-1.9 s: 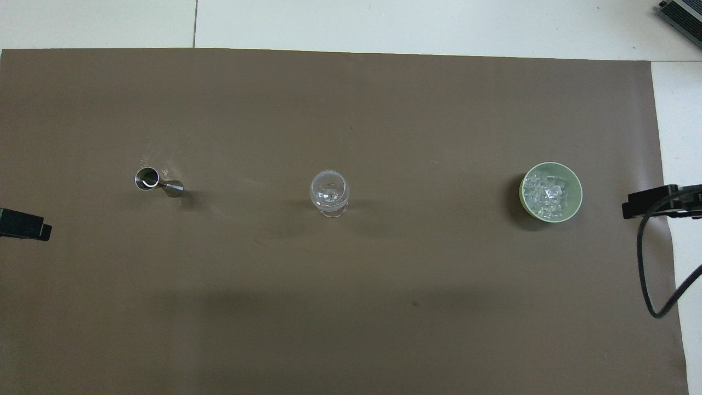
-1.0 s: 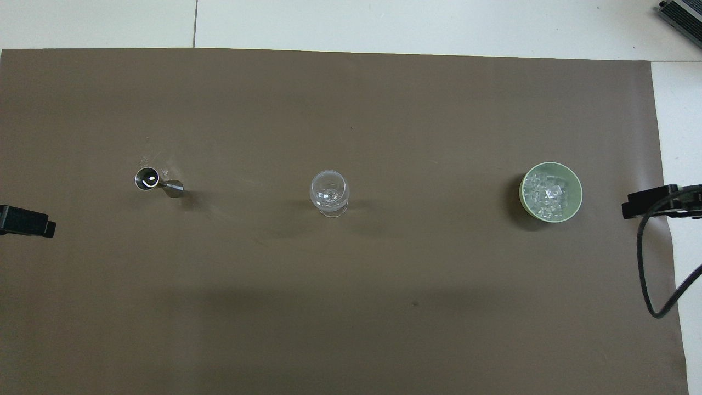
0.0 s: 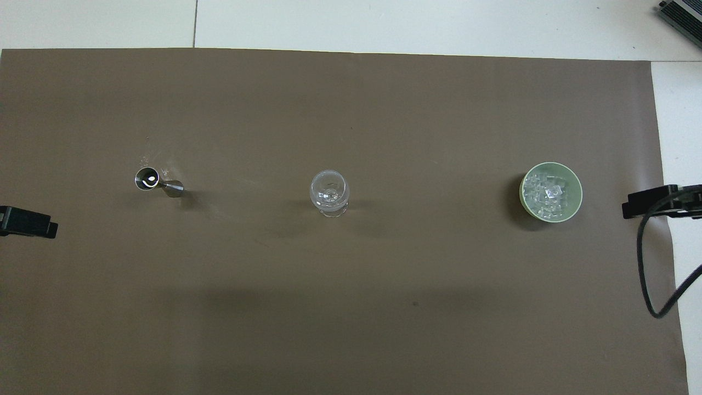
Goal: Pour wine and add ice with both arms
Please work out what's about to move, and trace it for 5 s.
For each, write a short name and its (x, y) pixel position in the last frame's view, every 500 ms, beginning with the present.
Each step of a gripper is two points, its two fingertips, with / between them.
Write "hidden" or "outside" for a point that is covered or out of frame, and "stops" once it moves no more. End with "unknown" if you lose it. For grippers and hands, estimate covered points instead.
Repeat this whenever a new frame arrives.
robot's left gripper: (52, 228)/outside (48, 228)/outside (48, 228)/outside (49, 228)/outside (46, 193)/outside (74, 152)/(27, 181) (105, 138)/(79, 180) (117, 138)/(97, 183) (117, 153)/(96, 199) (109, 154)/(95, 202) (114, 149)/(110, 195)

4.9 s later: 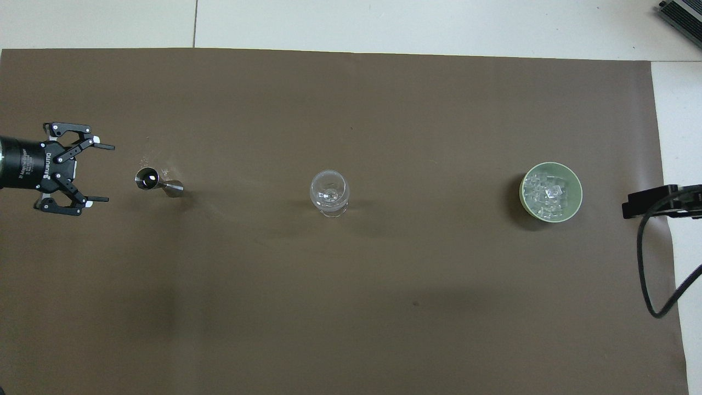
robot's left gripper: (112, 147)/(106, 194) (107, 150)/(106, 196) (104, 158)/(108, 203) (106, 172)/(111, 214) (127, 172)/(132, 211) (150, 181)/(154, 218) (147, 171)/(153, 209) (161, 172)/(166, 210) (153, 171)/(160, 206) stops

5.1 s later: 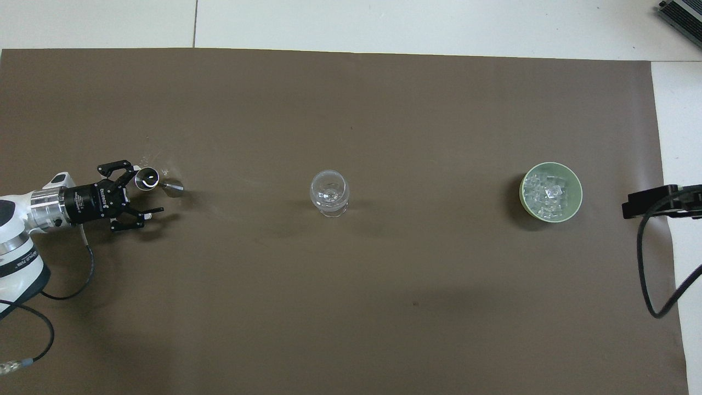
steel jigger: (159, 183) (159, 183) (160, 184) (160, 184) (161, 185) (165, 184) (181, 180) (202, 175) (216, 174) (229, 169) (252, 157)
robot's left gripper: (156, 168)/(164, 203) (162, 168)/(170, 201) (167, 171)/(173, 195) (170, 178)/(173, 187) (170, 178)/(173, 186) (177, 175)/(178, 184) (202, 171)/(203, 181) (216, 168)/(217, 178) (227, 167)/(228, 177) (242, 163)/(243, 173) (257, 153)/(258, 163)

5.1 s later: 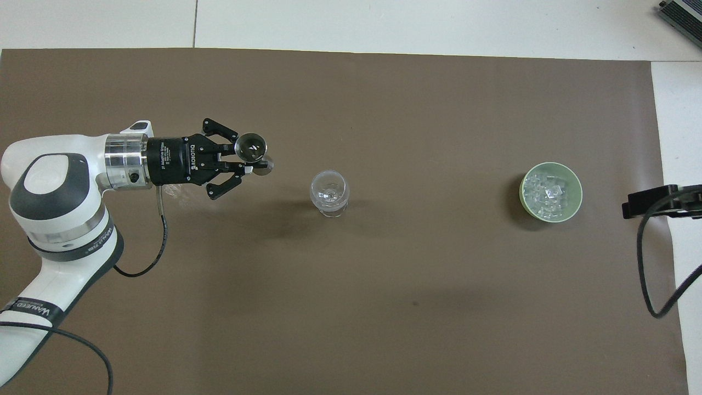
steel jigger: (257, 155) (270, 154) (284, 160) (278, 166) (286, 163) stops
robot's left gripper: (265, 149)/(266, 160) (286, 153)/(287, 164) (288, 159)/(289, 171) (285, 160)/(286, 171) (294, 152)/(295, 164) (290, 152)/(291, 164) (291, 151)/(292, 163) (294, 154)/(295, 165) (288, 150)/(288, 161) stops

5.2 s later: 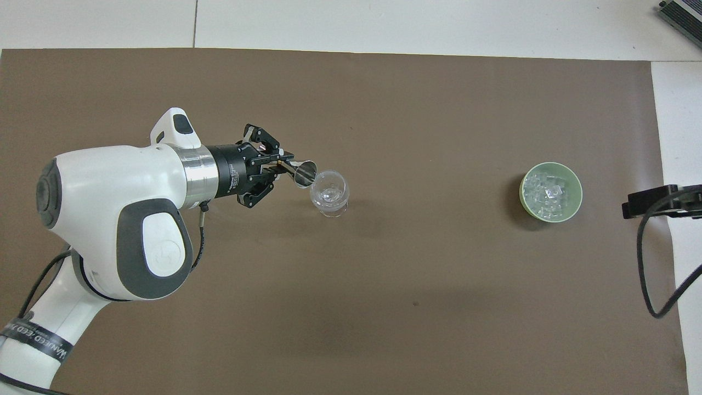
steel jigger: (286, 163) (283, 160) (281, 157) (286, 156) (287, 156) (288, 155) (290, 155) (296, 155) stops
robot's left gripper: (288, 153)/(287, 163) (285, 149)/(283, 160) (284, 145)/(282, 155) (290, 143)/(289, 154) (290, 144)/(288, 154) (293, 143)/(291, 154) (293, 142)/(291, 152) (296, 142)/(293, 152) (304, 143)/(300, 152) stops

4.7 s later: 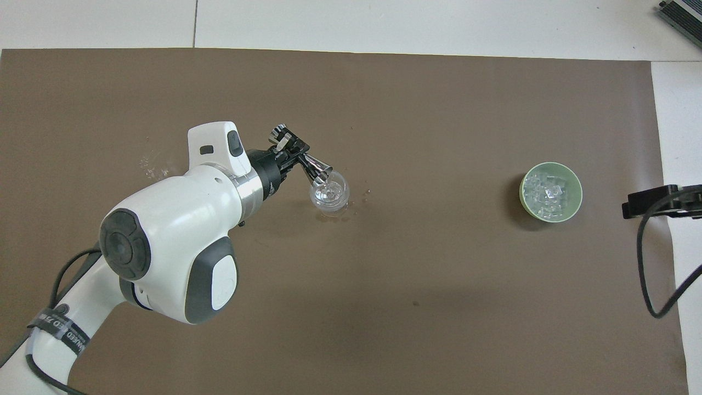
steel jigger: (303, 155) (300, 152) (301, 151) (296, 155) (292, 159) (267, 165) (215, 172) (187, 176) (170, 172) (150, 171) (145, 175)
robot's left gripper: (305, 143)/(300, 151) (306, 143)/(299, 149) (312, 140)/(304, 146) (305, 143)/(298, 150) (287, 150)/(284, 160) (250, 154)/(250, 165) (201, 160)/(202, 170) (183, 166)/(185, 176) (174, 158)/(175, 168) (160, 165)/(161, 174) (157, 170)/(158, 180)
robot's right gripper: (692, 211)/(628, 210) (692, 211)/(628, 210) (692, 211)/(628, 210) (692, 211)/(628, 210) (692, 211)/(628, 210) (673, 195)/(613, 197) (632, 186)/(581, 198) (594, 170)/(557, 196) (577, 175)/(546, 201) (570, 185)/(545, 206) (568, 187)/(548, 204)

